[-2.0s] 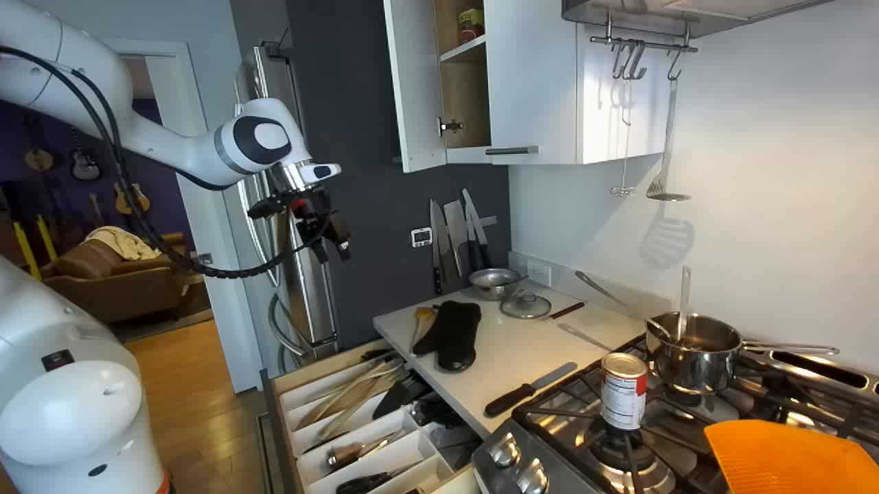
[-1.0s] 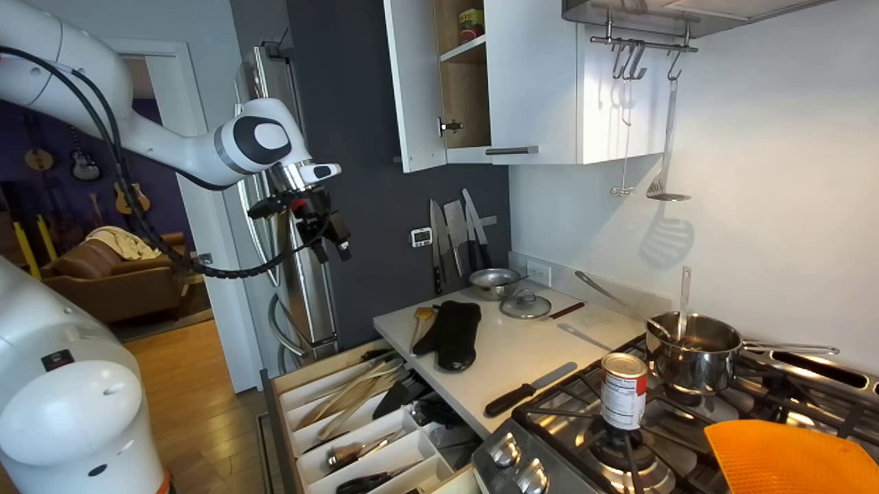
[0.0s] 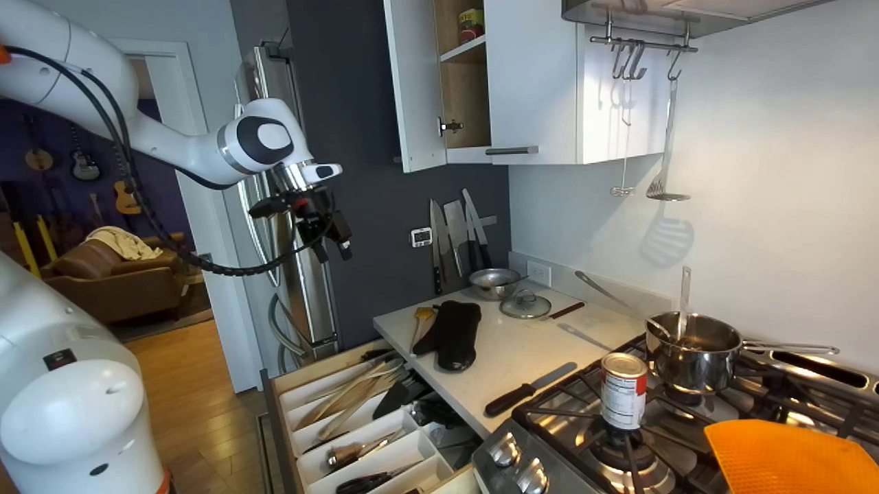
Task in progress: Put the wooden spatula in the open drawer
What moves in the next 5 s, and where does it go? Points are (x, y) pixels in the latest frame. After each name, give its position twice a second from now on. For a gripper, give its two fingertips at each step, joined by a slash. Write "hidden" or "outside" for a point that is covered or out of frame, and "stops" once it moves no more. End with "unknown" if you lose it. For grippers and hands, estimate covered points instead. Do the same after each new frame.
gripper: (350, 259)/(328, 262) (358, 253)/(330, 257) (381, 269)/(353, 272) (398, 287)/(371, 289) (405, 292)/(379, 293) (406, 290)/(379, 292) (414, 299)/(387, 301) (421, 308)/(395, 310) (422, 314)/(396, 316) (429, 318)/(403, 321) (431, 322)/(409, 324)

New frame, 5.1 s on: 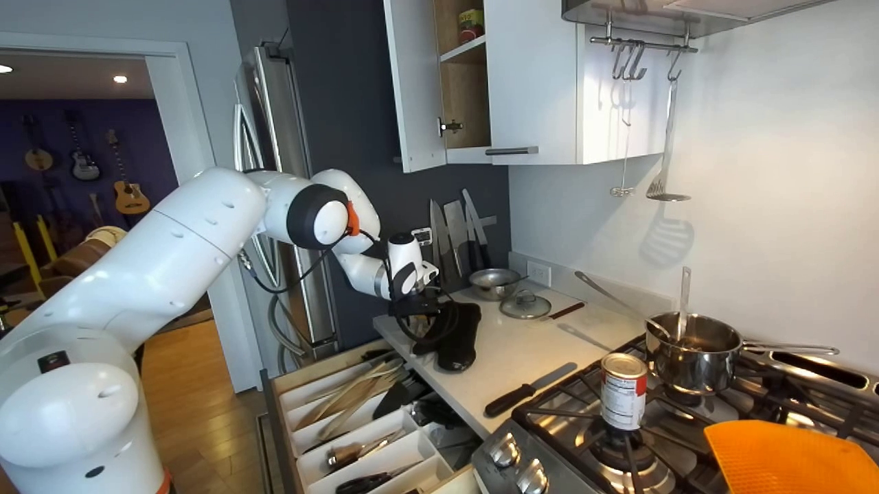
wooden spatula: (420, 325) (420, 325) (415, 320) (389, 319) (366, 330) (349, 338) (344, 340) (339, 348) (333, 360) (340, 364) (344, 362)
gripper: (430, 323)/(411, 324) (425, 326)/(420, 326) (414, 325)/(409, 324) (392, 319)/(386, 317) (373, 334)/(368, 331) (345, 341)/(341, 338) (345, 341)/(341, 338) (337, 349)/(333, 345) (328, 361)/(325, 357) (334, 366)/(331, 362) (338, 367)/(335, 363)

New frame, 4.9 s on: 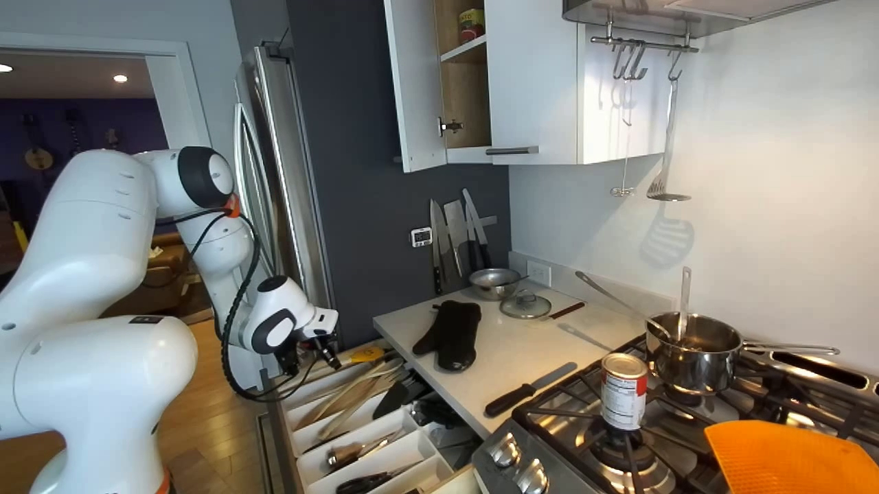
gripper: (338, 367)/(336, 363) (334, 368)/(332, 364) (335, 367)/(333, 364) (343, 369)/(341, 365) (348, 369)/(347, 366) (352, 369)/(351, 366) (354, 371)/(352, 369) (357, 369)/(351, 361) (355, 364)/(344, 353) (351, 373)/(338, 363) (354, 381)/(344, 375)

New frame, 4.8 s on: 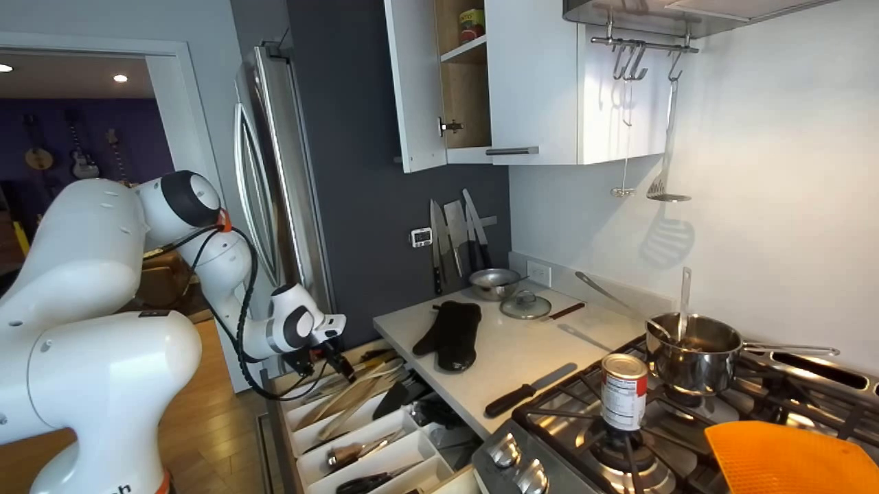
light wooden spoon: (354, 381) (354, 381) (354, 381) (354, 381) (354, 381) (355, 381) (355, 380) (356, 378) (355, 371) (353, 365) (356, 358)
gripper: (353, 380)/(341, 371) (353, 381)/(344, 376) (345, 380)/(335, 375) (338, 384)/(328, 378) (335, 390)/(325, 384) (334, 390)/(329, 387) (334, 387)/(329, 384) (332, 381)/(328, 378) (325, 377)/(321, 374) (321, 367)/(317, 365) (324, 355)/(320, 353)

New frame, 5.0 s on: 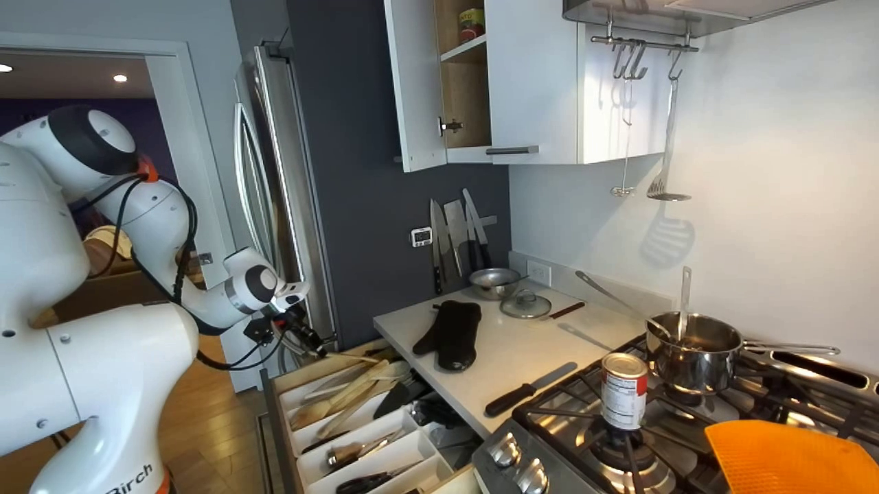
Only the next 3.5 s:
light wooden spoon: (356, 358) (357, 352) (358, 361) (355, 371) (352, 383) (350, 395) (355, 401) (356, 403)
gripper: (324, 355)/(320, 353) (325, 349)/(322, 347) (325, 358)/(322, 356) (320, 374)/(318, 370) (312, 396)/(309, 390) (309, 409)/(307, 403) (326, 399)/(319, 384) (343, 373)/(334, 359)

